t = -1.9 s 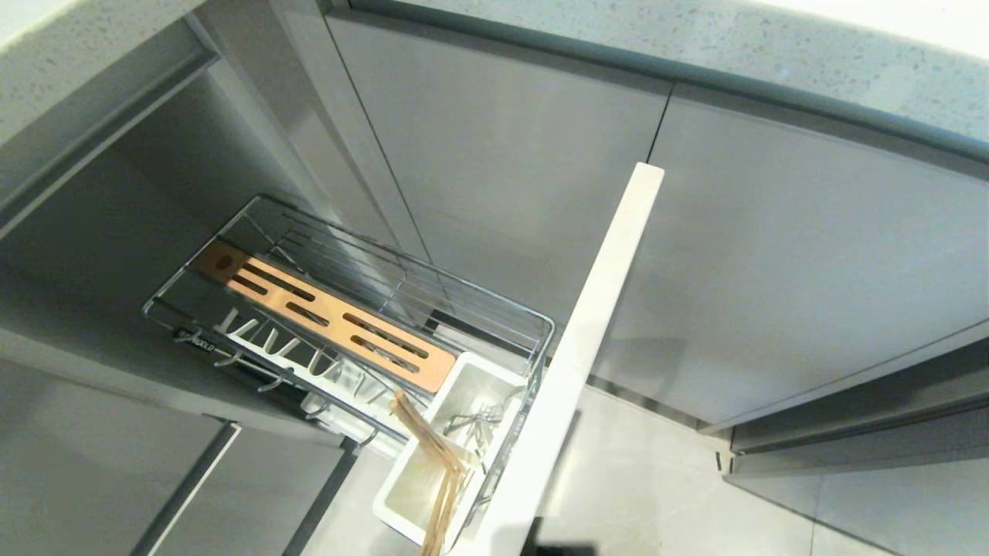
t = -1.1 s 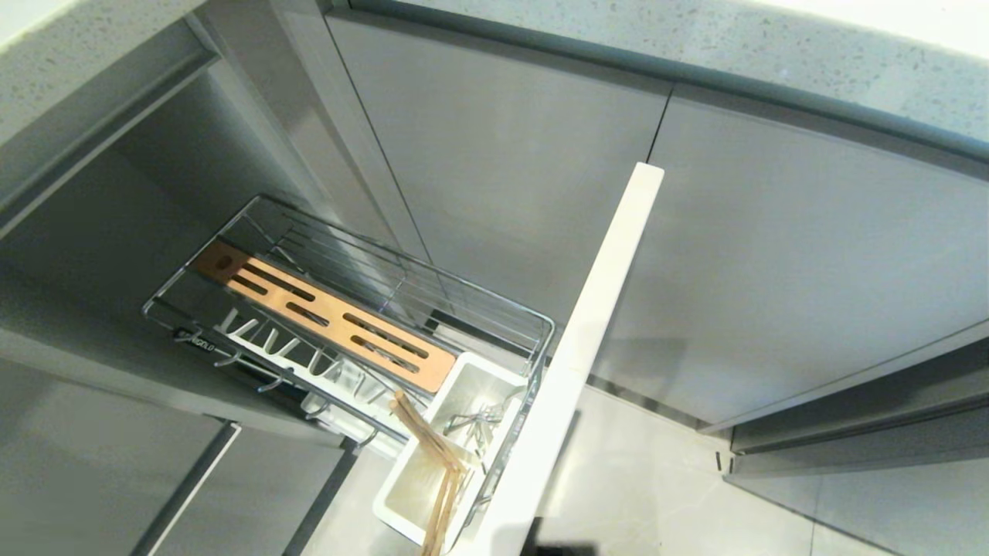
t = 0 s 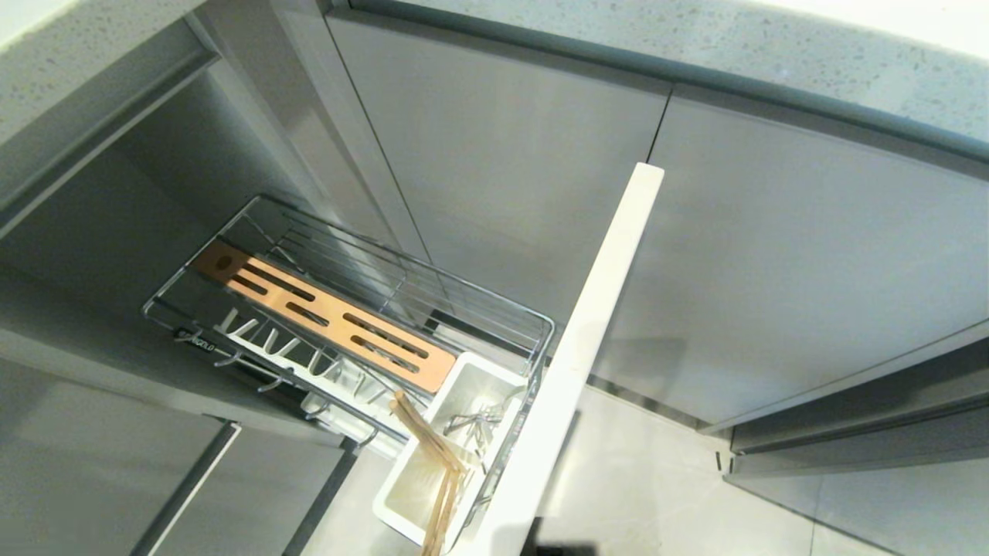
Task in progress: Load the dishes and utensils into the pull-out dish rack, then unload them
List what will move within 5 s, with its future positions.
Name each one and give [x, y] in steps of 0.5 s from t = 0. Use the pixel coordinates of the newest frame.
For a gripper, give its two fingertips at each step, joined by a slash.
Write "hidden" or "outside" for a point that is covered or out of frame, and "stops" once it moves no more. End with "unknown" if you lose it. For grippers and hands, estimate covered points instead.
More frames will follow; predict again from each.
robot's left gripper: outside outside outside outside outside outside outside outside outside outside [282, 150]/[283, 148]

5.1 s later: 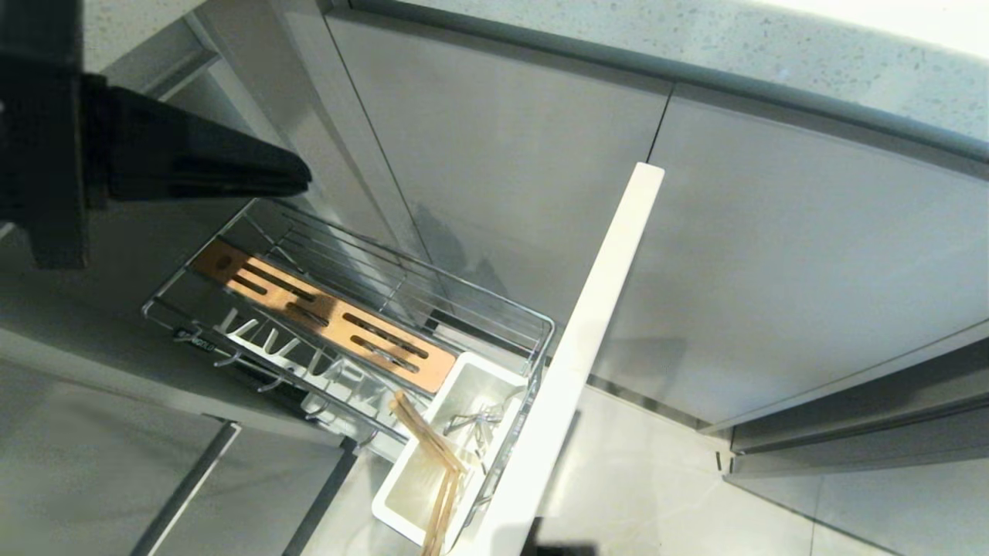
robot's left gripper: [298, 171]/[299, 169] [398, 295]/[400, 294] [440, 375]/[442, 374] [469, 407]/[471, 406] [469, 441]/[471, 440] [446, 455]/[508, 435] [429, 480]/[534, 449] [408, 504]/[526, 470] [417, 487]/[534, 446] [415, 497]/[534, 456] [436, 487]/[516, 459]

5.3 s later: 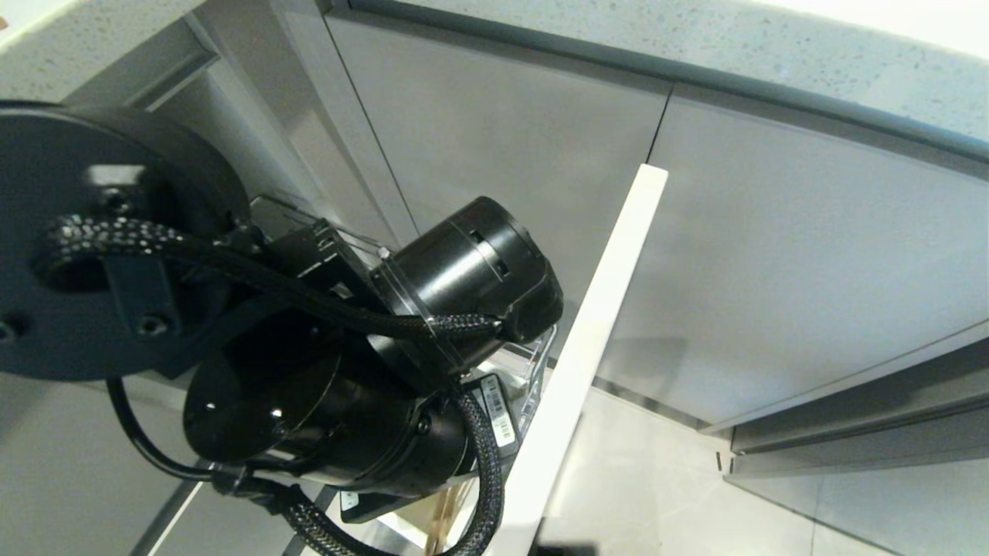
metal spoon: hidden hidden hidden [464, 404] [451, 395] [441, 397] [426, 400] [415, 390] [391, 362] [352, 318] [285, 250]
robot's left gripper: [465, 474]/[487, 466] [473, 470]/[475, 470] [458, 441]/[460, 440] [436, 406]/[437, 405] [418, 383]/[420, 382] [393, 393]/[395, 392] [360, 402]/[362, 401] [341, 389]/[343, 389] [298, 362]/[300, 361] [239, 313]/[241, 312] [123, 238]/[124, 236]

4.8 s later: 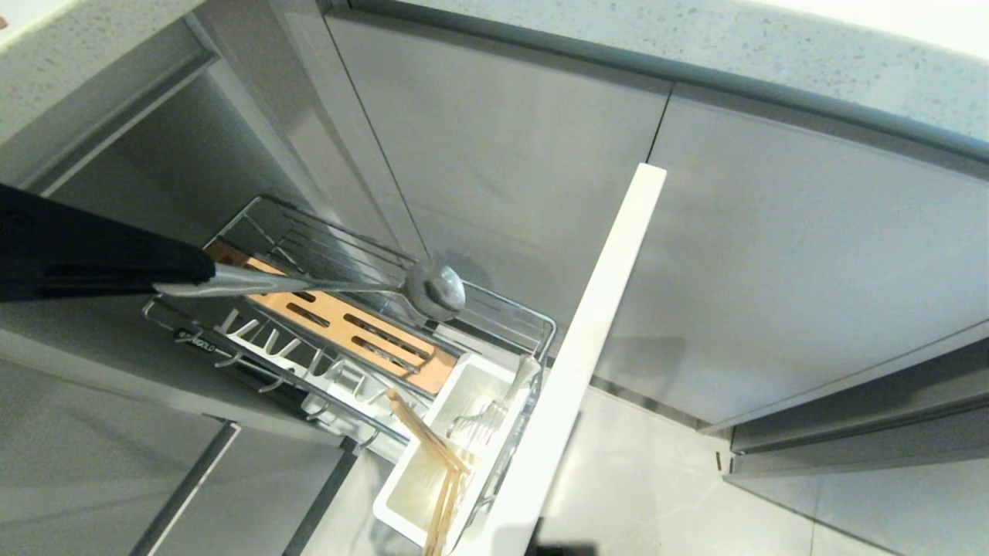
metal spoon: [321, 286] [230, 196] [158, 108] [88, 19] hidden hidden hidden hidden hidden hidden hidden
robot's left gripper: [179, 271]/[181, 269] [15, 156]/[16, 154] outside outside stops

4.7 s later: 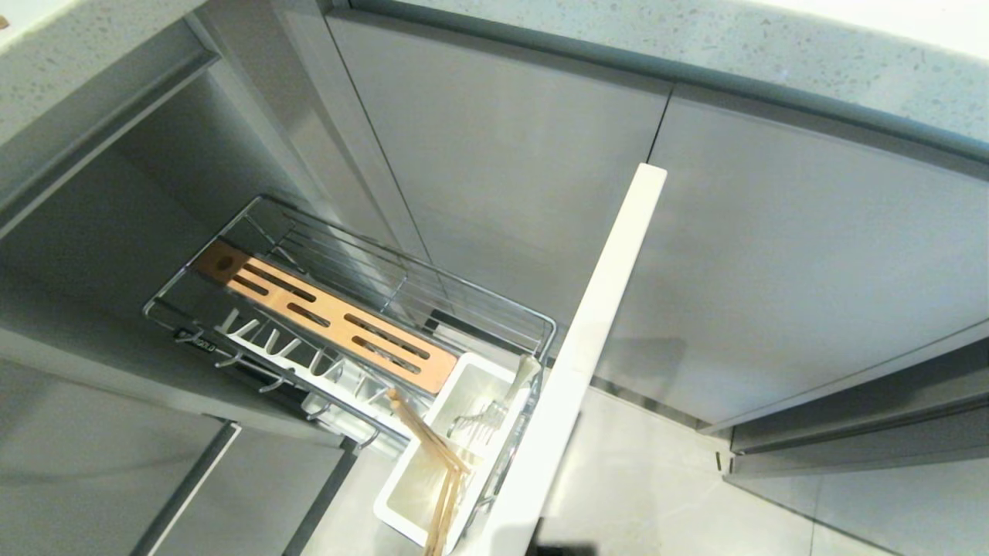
robot's left gripper: outside outside outside outside outside outside outside outside outside outside [358, 39]/[359, 37]

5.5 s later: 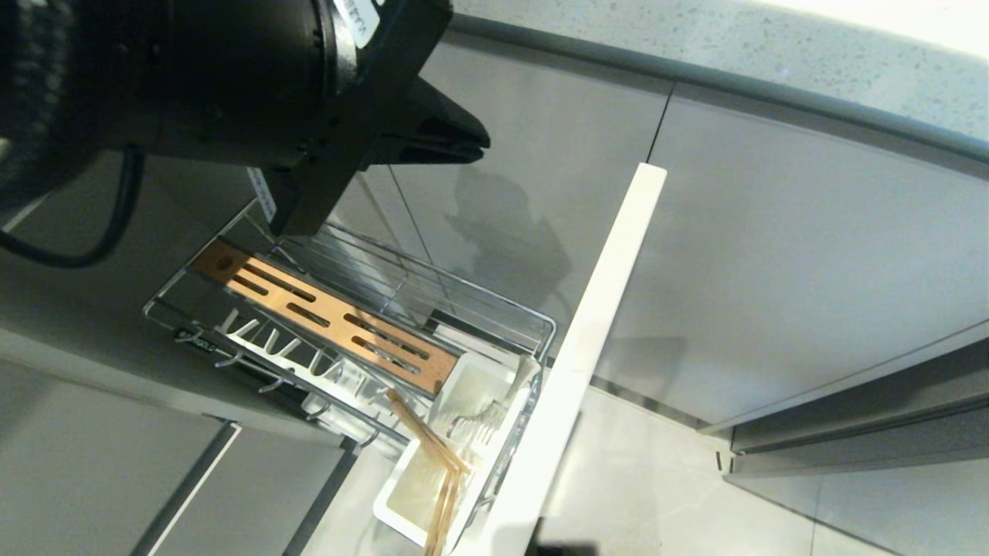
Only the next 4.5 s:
pull-out wire dish rack with front panel: [423, 366] [423, 366] [423, 366] [423, 366] [423, 366] [396, 354] [372, 343] [341, 329] [306, 314] [267, 294]
robot's left gripper: [483, 131]/[485, 129] [587, 147]/[591, 144] [651, 292]/[655, 290] [661, 436]/[665, 435] [632, 472]/[636, 472] [581, 460]/[584, 460] [557, 426]/[560, 426] [489, 379]/[491, 379] [440, 324]/[443, 324] [360, 258]/[363, 258]

